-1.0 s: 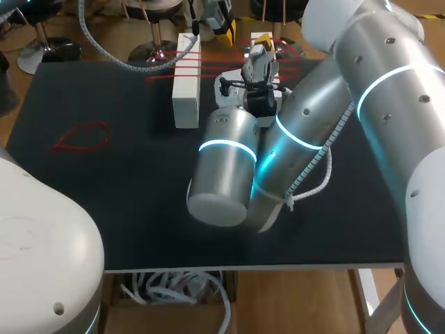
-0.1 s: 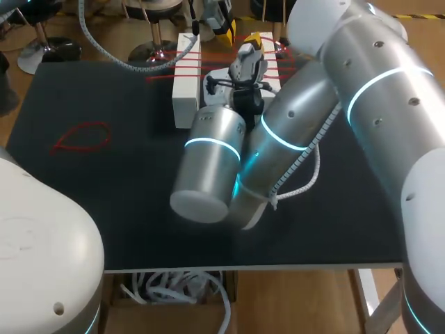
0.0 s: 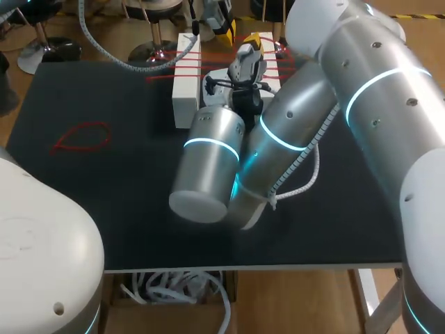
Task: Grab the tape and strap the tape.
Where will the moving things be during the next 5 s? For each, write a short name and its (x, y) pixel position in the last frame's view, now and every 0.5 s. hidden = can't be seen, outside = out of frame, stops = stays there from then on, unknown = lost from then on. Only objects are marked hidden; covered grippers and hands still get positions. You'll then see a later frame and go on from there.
red cable tie: (263, 56) (261, 57) (264, 56) (264, 56) (264, 56) (260, 57) (258, 57) (258, 55) (259, 54) (231, 65) (185, 85)
robot's left gripper: (231, 38) (231, 38) (231, 38) (231, 38) (231, 38) (231, 38) (231, 38) (231, 38) (231, 38) (231, 38) (175, 48)
robot's right gripper: (257, 38) (255, 40) (258, 38) (260, 37) (257, 38) (252, 40) (245, 38) (239, 38) (243, 38) (268, 43) (272, 42)

